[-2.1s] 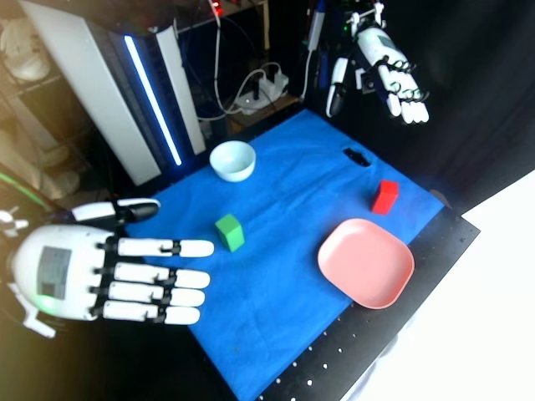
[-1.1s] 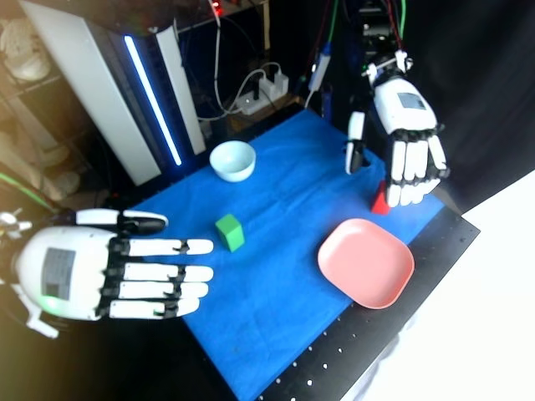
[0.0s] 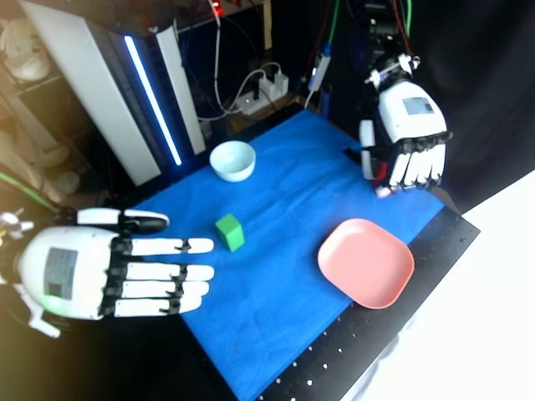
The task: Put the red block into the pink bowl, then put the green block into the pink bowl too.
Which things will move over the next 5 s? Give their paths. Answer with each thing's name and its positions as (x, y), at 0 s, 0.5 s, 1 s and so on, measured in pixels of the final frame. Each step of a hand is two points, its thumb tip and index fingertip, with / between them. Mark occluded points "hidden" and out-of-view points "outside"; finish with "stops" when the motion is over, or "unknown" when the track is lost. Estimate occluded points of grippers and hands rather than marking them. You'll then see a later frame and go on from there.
red block: (384, 178) (382, 179) (382, 179) (382, 179) (384, 181) (383, 177) (382, 174) (377, 174) (370, 211) (365, 242) (365, 248)
left robot hand: (166, 222)/(211, 245) (167, 218)/(212, 242) (166, 220)/(211, 242) (166, 220)/(210, 242) (166, 219)/(210, 242) (166, 219)/(210, 241) (167, 219)/(210, 240) (168, 218)/(211, 240) (169, 220)/(211, 242) (171, 219)/(216, 240) (178, 214)/(230, 228)
right robot hand: (372, 180)/(383, 193) (355, 155)/(405, 182) (358, 157)/(392, 187) (365, 166)/(397, 197) (366, 172)/(398, 202) (368, 173)/(391, 197) (369, 173)/(385, 194) (365, 173)/(380, 197) (354, 201)/(378, 236) (341, 207)/(376, 245) (331, 172)/(375, 195)

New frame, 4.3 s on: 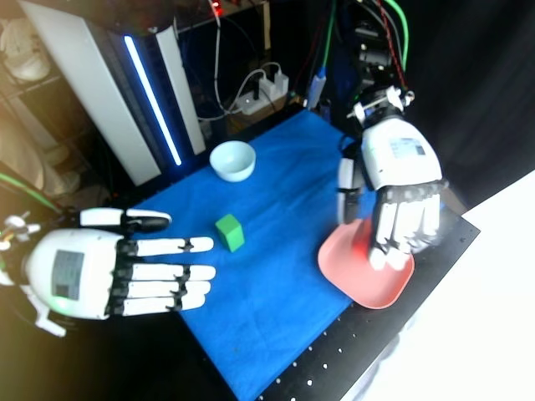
red block: (364, 240) (365, 246) (366, 252) (366, 256) stops
left robot hand: (169, 221)/(211, 244) (175, 216)/(224, 233) (182, 211)/(238, 222) (192, 211)/(255, 216) (206, 217)/(267, 214) (214, 217)/(265, 215) (219, 217)/(265, 212) (222, 220)/(257, 220) (223, 221)/(252, 223) (224, 232)/(251, 233) (262, 237)/(292, 235)
right robot hand: (344, 221)/(377, 265) (335, 186)/(376, 215) (326, 150)/(374, 165) (318, 120)/(377, 122) (322, 119)/(386, 117) (322, 119)/(382, 115) (322, 119)/(384, 113) (325, 119)/(385, 112) (331, 120)/(386, 110) stops

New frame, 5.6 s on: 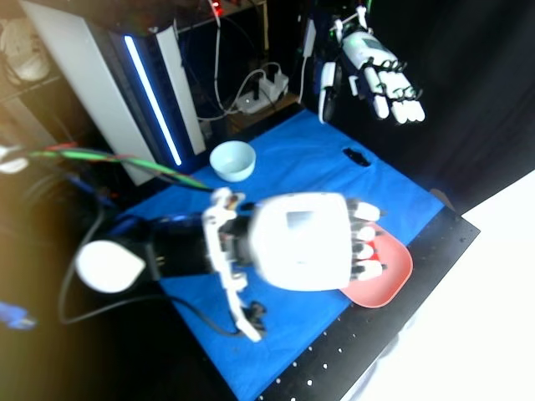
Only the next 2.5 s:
left robot hand: (339, 223)/(369, 221) (345, 242)/(369, 242) (323, 207)/(432, 220) (256, 194)/(329, 219) (189, 182)/(225, 219) (135, 171)/(142, 219)
right robot hand: (324, 121)/(383, 116) (321, 122)/(382, 119) (321, 122)/(381, 119) (314, 104)/(378, 96) (308, 86)/(376, 73) (303, 72)/(374, 55)

